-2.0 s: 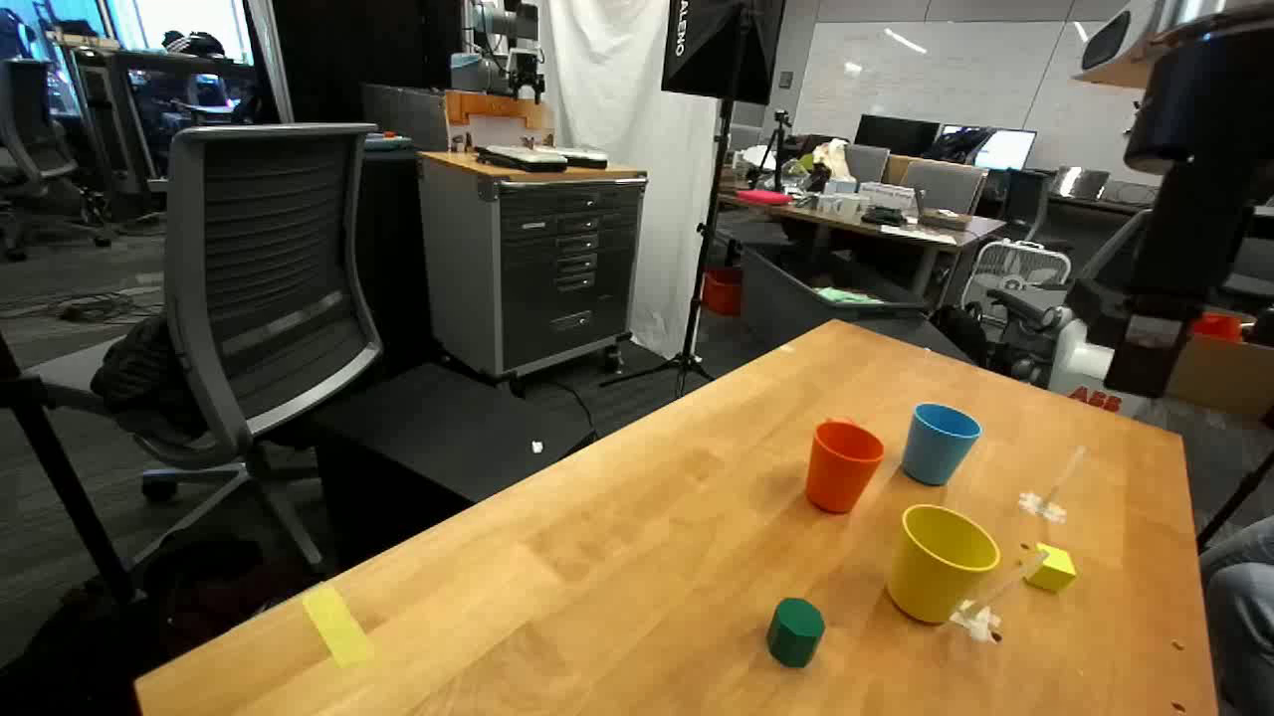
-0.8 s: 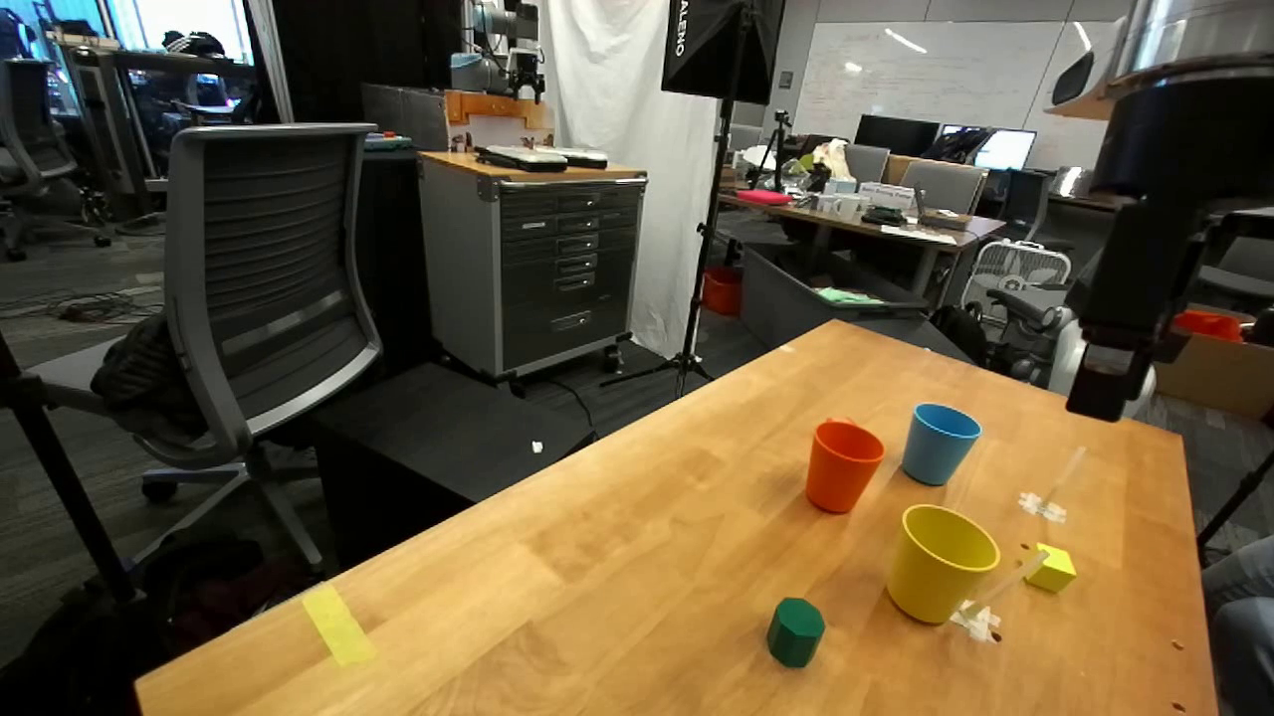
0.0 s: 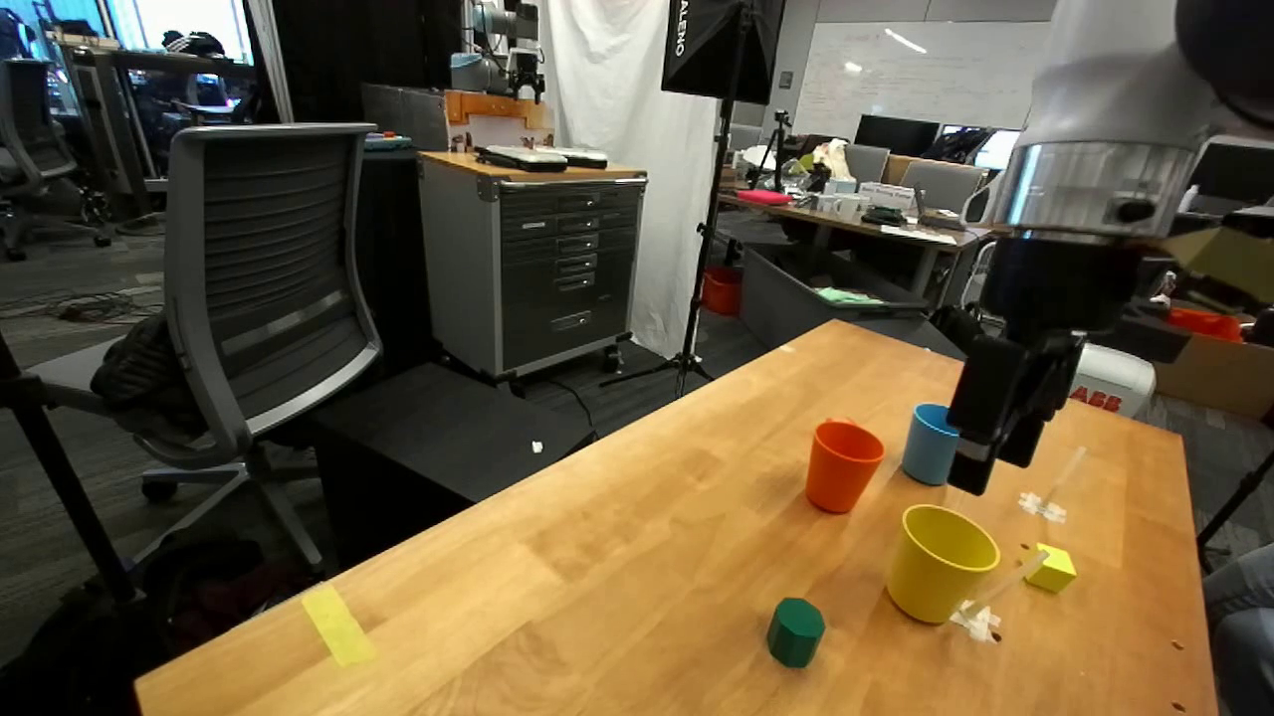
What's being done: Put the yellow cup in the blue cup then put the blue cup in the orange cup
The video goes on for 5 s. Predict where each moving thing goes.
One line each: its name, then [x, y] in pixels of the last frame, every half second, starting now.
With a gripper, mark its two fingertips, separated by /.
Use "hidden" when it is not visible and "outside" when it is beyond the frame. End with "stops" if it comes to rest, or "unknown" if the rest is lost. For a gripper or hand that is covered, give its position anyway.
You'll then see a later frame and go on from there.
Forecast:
yellow cup: [940, 563] [940, 563] [940, 563] [938, 568] [936, 573] [932, 556] [928, 492] [951, 423] [983, 391] [973, 393] [964, 396]
gripper: [1011, 462]/[968, 489] [963, 505]/[916, 535] [950, 541]/[903, 575] [932, 573]/[902, 596] [916, 582]/[912, 586] [917, 557]/[914, 559] [910, 491]/[906, 492] [932, 405]/[928, 405] [969, 367]/[964, 366] [964, 356]/[960, 355] [943, 378]/[938, 377]

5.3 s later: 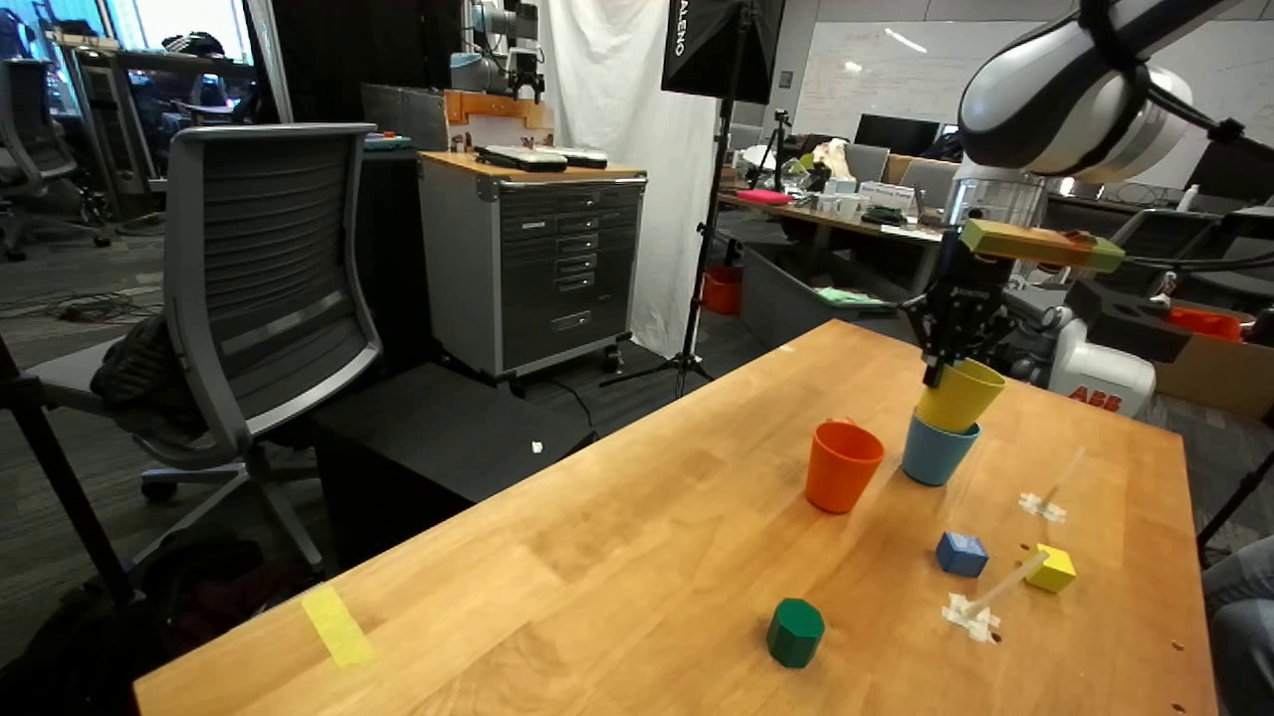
yellow cup: [958, 398] [953, 408] [945, 425] [944, 428] [944, 428] [944, 428] [945, 433] [945, 425] [944, 398] [944, 371] [926, 328]
blue cup: [940, 443] [940, 443] [940, 443] [940, 443] [940, 443] [940, 443] [940, 447] [939, 439] [938, 412] [938, 385] [920, 344]
gripper: [938, 388]/[934, 387] [936, 396]/[931, 396] [953, 391]/[910, 387] [962, 384]/[892, 377] [960, 397]/[890, 391] [960, 434]/[891, 432] [940, 449]/[902, 448] [923, 448]/[916, 448] [922, 444]/[915, 444] [920, 393]/[913, 392] [899, 337]/[892, 336]

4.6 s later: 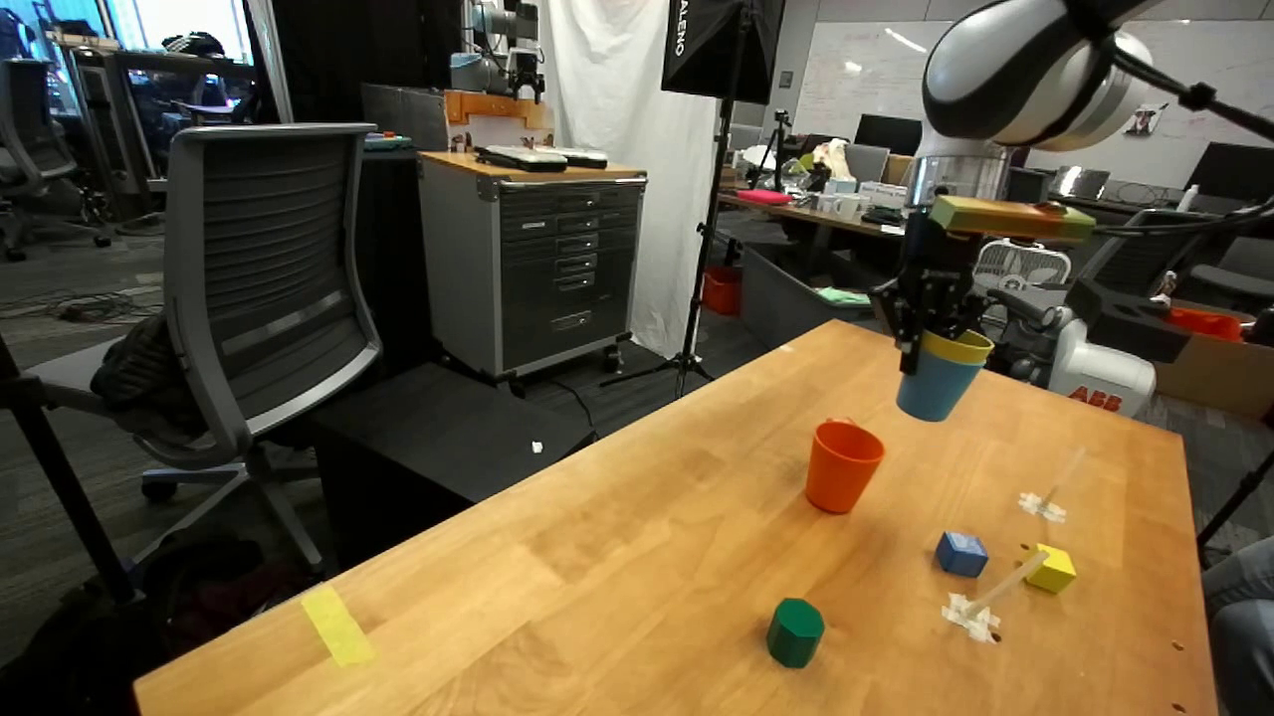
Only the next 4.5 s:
yellow cup: [944, 366] [920, 331] [897, 350] [895, 375] [893, 390] [886, 395] [876, 398] [866, 417] [856, 434] [854, 438]
blue cup: [938, 380] [914, 348] [891, 367] [888, 391] [886, 404] [880, 409] [870, 412] [860, 431] [850, 449] [848, 453]
gripper: [918, 377]/[911, 376] [892, 337]/[884, 337] [867, 360]/[860, 360] [869, 390]/[861, 390] [869, 409]/[861, 409] [860, 401]/[853, 402] [851, 404]/[843, 404] [848, 417]/[842, 418] [864, 417]/[825, 420] [876, 399]/[808, 404]

